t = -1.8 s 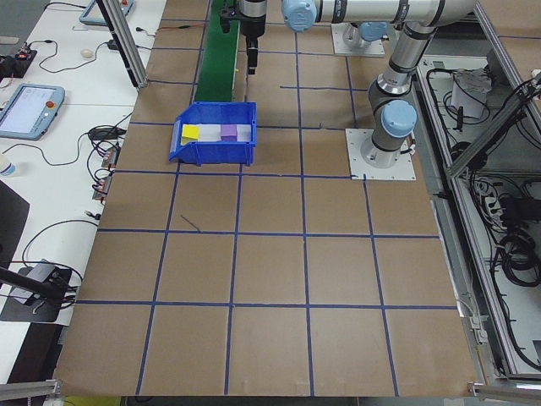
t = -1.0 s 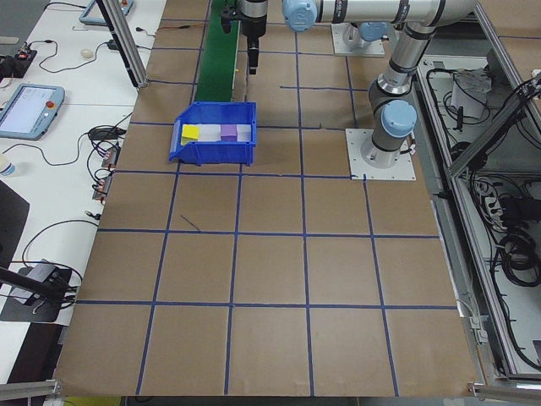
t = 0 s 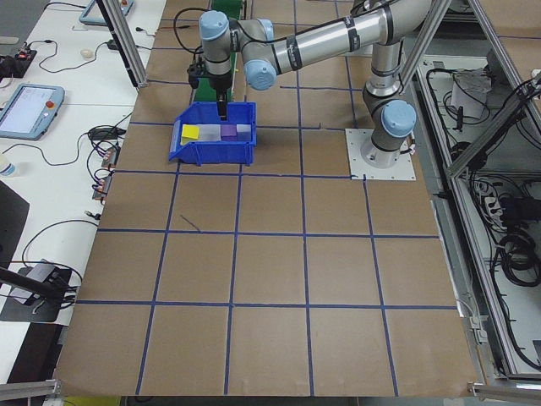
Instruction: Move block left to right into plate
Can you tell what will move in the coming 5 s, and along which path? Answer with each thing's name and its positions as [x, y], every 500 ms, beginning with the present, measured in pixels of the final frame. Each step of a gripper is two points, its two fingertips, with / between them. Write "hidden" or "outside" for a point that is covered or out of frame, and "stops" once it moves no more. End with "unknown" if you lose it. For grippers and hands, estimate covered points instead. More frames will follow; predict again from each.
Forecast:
purple block: [229, 133] [229, 133] [229, 133] [229, 133] [228, 132] [227, 130] [222, 109] [217, 88] [214, 81] [212, 83] [211, 84]
left gripper: [223, 119]/[223, 110] [222, 132]/[222, 122] [225, 136]/[225, 127] [227, 139]/[227, 130] [228, 139]/[228, 130] [227, 135]/[227, 127] [222, 114]/[222, 106] [217, 93]/[217, 85] [214, 85]/[214, 77] [211, 85]/[212, 76] [208, 85]/[209, 76]

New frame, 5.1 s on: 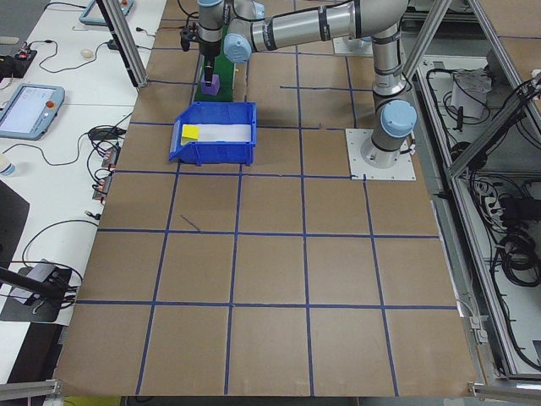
purple block: [211, 85] hidden hidden hidden hidden [214, 58] [215, 54] hidden hidden hidden hidden
yellow block: [190, 134] [190, 134] [190, 134] [190, 134] [190, 134] [189, 133] [189, 126] [200, 106] [210, 86] [215, 80] [217, 85]
left gripper: [208, 85]/[209, 76] [201, 104]/[202, 94] [194, 122]/[195, 112] [189, 136]/[190, 126] [189, 139]/[190, 129] [188, 138]/[189, 129] [189, 129]/[189, 121] [199, 109]/[200, 101] [209, 90]/[210, 82] [214, 83]/[215, 75] [215, 88]/[216, 80]

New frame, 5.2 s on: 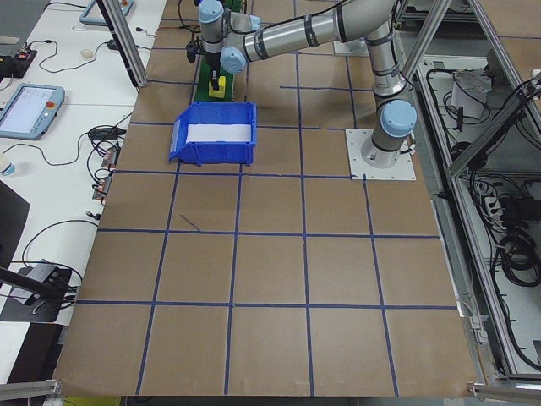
yellow block: [217, 87] [217, 89] [217, 84] [217, 79] [218, 74] [219, 70] [220, 65] [220, 59] [221, 54] [221, 50] [222, 45]
left gripper: [216, 90]/[216, 82] [216, 92]/[216, 84] [222, 83]/[222, 74] [230, 74]/[230, 66] [244, 71]/[244, 63] [257, 68]/[257, 60] [258, 67]/[258, 59] stops

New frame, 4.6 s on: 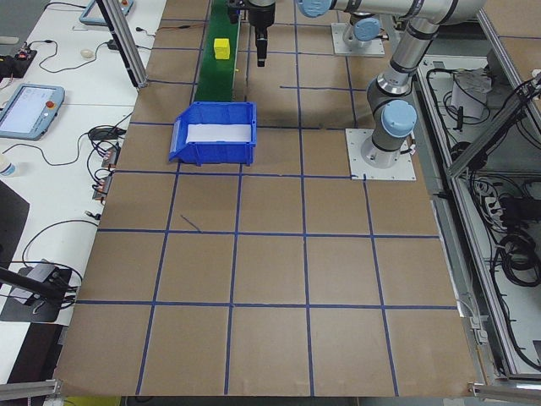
yellow block: [221, 48] [222, 44] [223, 40] [224, 34] [225, 20] [227, 6] hidden hidden hidden hidden hidden
right gripper: outside outside outside [225, 29]/[225, 23] [227, 19]/[227, 13] [229, 9]/[229, 3] outside outside outside outside outside

